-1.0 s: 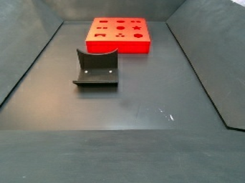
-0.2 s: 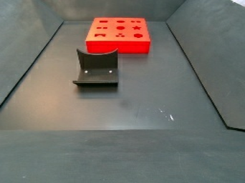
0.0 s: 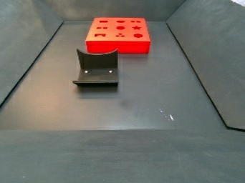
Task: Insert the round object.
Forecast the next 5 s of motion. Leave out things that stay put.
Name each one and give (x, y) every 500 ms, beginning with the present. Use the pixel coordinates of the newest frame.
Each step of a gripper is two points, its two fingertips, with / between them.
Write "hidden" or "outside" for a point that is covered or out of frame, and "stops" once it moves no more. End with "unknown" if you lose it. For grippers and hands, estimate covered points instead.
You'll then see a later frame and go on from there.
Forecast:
green cylinder peg: hidden hidden (121, 5) (122, 5) (128, 5) (126, 8) (119, 10) (119, 13) (119, 14) (120, 15) (123, 17)
robot gripper: outside outside outside outside outside outside (113, 4)/(124, 3) (114, 10)/(125, 9) (114, 11)/(125, 10) (115, 12)/(126, 11) (117, 15)/(128, 14)

